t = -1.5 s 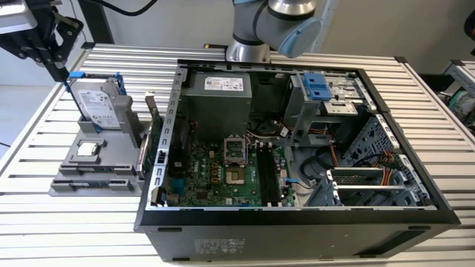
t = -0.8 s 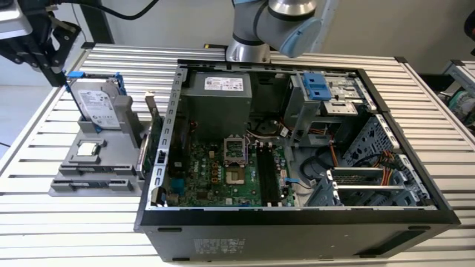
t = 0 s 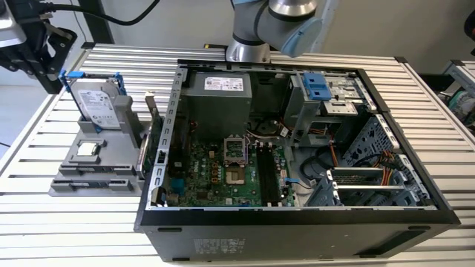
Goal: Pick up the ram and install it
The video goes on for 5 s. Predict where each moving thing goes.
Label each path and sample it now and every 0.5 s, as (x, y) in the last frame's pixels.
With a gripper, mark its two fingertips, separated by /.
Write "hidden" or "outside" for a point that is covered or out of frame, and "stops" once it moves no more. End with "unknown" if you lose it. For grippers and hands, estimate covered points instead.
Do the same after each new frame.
gripper: (56, 90)/(56, 90) (55, 94)/(55, 94) (57, 98)/(57, 98) (55, 103)/(55, 103) stops

